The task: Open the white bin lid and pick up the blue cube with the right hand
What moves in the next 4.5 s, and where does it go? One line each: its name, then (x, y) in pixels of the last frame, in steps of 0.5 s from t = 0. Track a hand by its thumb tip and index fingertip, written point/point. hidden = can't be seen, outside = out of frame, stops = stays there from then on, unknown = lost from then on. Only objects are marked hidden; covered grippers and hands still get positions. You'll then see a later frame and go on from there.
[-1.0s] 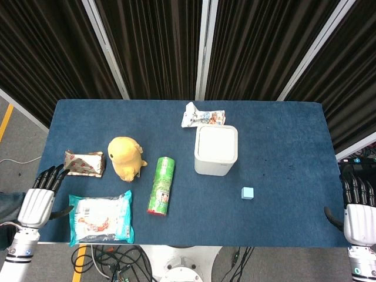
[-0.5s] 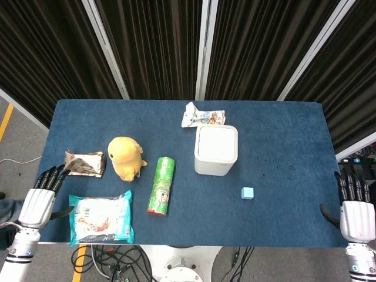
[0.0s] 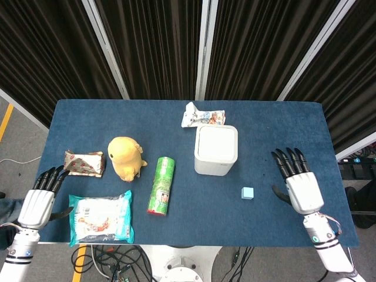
white bin lid: (216, 143) (216, 143) (216, 143) (217, 136) (219, 123) stops
light blue cube: (247, 193) (247, 193) (247, 193) hidden (247, 193) (247, 193) (247, 193) (248, 191) (245, 172) (239, 150)
right robot hand: (273, 186)/(271, 152) (229, 177)/(219, 145) (224, 182)/(212, 150) (225, 181)/(215, 150) (237, 183)/(231, 152) (262, 207)/(256, 176) (253, 203)/(246, 178) (248, 198)/(244, 183) (246, 180)/(242, 164) (240, 159)/(236, 141)

